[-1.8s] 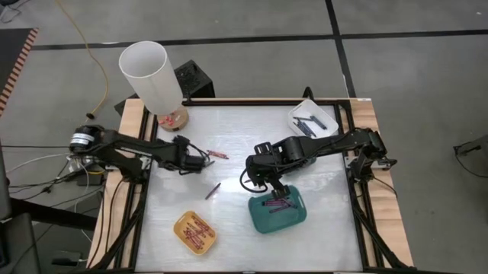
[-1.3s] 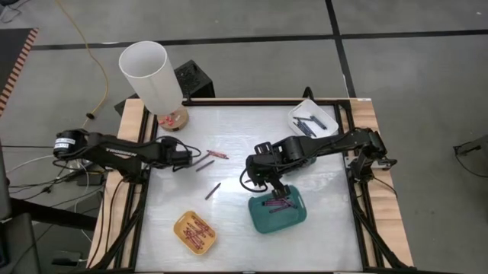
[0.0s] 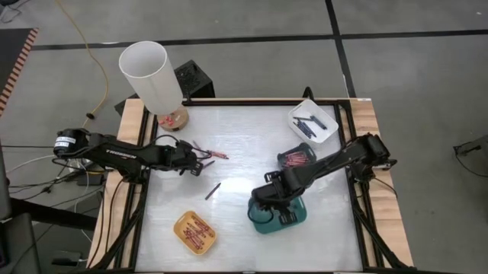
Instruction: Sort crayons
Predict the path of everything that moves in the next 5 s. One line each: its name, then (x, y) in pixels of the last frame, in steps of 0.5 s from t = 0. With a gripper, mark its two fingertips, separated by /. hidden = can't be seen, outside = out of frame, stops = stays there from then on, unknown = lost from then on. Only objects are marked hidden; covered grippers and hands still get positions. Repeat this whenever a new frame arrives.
robot's right gripper: (276, 203)/(276, 203) (282, 208)/(282, 208) (282, 208)/(281, 204) (254, 183)/(253, 179) (226, 143)/(226, 138) (214, 152)/(215, 141) (213, 150)/(216, 141) (215, 149)/(217, 140) (216, 152)/(218, 143) stops

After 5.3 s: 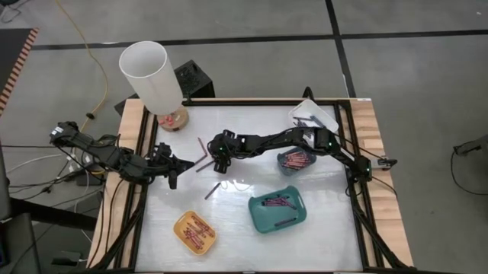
pink crayon: hidden hidden hidden hidden (230, 158) (230, 158) (230, 158) (230, 158) hidden (215, 165) (193, 201)
dark purple crayon: (205, 166) (205, 166) (205, 169) (204, 174) stops
robot's right gripper: (214, 156)/(216, 147) (215, 154)/(216, 149) (216, 152)/(216, 152) (219, 152)/(219, 152) (229, 160)/(229, 154) (233, 160)/(233, 152) (233, 160)/(233, 153) (236, 159)/(235, 157) (236, 156)/(236, 156) (222, 163)/(222, 163) (196, 200)/(196, 199)

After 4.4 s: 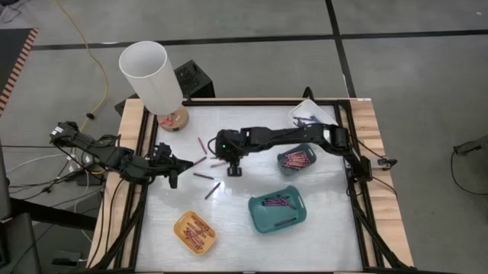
pink crayon: (220, 158) (194, 196) (191, 221) (189, 231) (189, 231) (189, 231) (190, 229) (191, 228) stops
robot's left gripper: (194, 163)/(194, 163) (194, 162)/(194, 162) (194, 161)/(194, 161) (194, 159)/(194, 159) (194, 158)/(194, 158) (193, 156)/(193, 156) (192, 153)/(192, 153) stops
robot's right gripper: (226, 158)/(226, 157) (198, 192)/(198, 192) (192, 218)/(192, 218) (190, 231)/(190, 231) (191, 231)/(191, 231) (192, 231)/(192, 231) (192, 230)/(192, 230) (192, 228)/(192, 228) (193, 229)/(191, 226) (200, 196)/(199, 193) (216, 168)/(215, 164)

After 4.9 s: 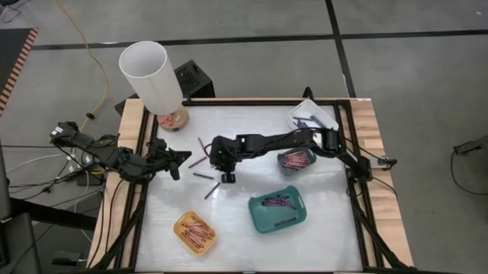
pink crayon: hidden hidden hidden hidden hidden (201, 190) (195, 211) (193, 227) stops
robot's right gripper: (215, 169)/(215, 165) (218, 167)/(218, 159) (220, 168)/(220, 162) (220, 166)/(220, 165) (212, 167)/(212, 167) (201, 184)/(201, 184) (190, 218)/(190, 218) (190, 232)/(190, 232) stops

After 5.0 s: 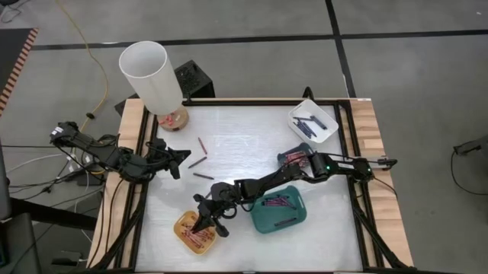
purple crayon: (213, 191) (213, 191) (213, 191) hidden (213, 191) (213, 191) (213, 191) (213, 191) (212, 191) (217, 182) hidden
robot's right gripper: (192, 232)/(192, 232) (192, 233)/(192, 233) (193, 234)/(192, 232) (192, 229)/(190, 227) (202, 197)/(201, 195) (210, 193)/(206, 185) (212, 199)/(207, 191) (213, 195)/(210, 189) (211, 189)/(211, 189) (211, 182)/(211, 182) (244, 170)/(244, 169)

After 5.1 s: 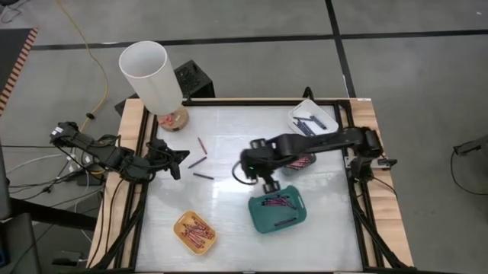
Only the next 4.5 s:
robot's right gripper: (255, 170)/(255, 170) (281, 192)/(281, 192) (268, 209)/(268, 209) (269, 212)/(268, 210) (269, 208)/(268, 205) (242, 195)/(241, 190) (219, 182)/(220, 171) (202, 180)/(202, 169) (203, 179)/(204, 168) (206, 180)/(207, 171)

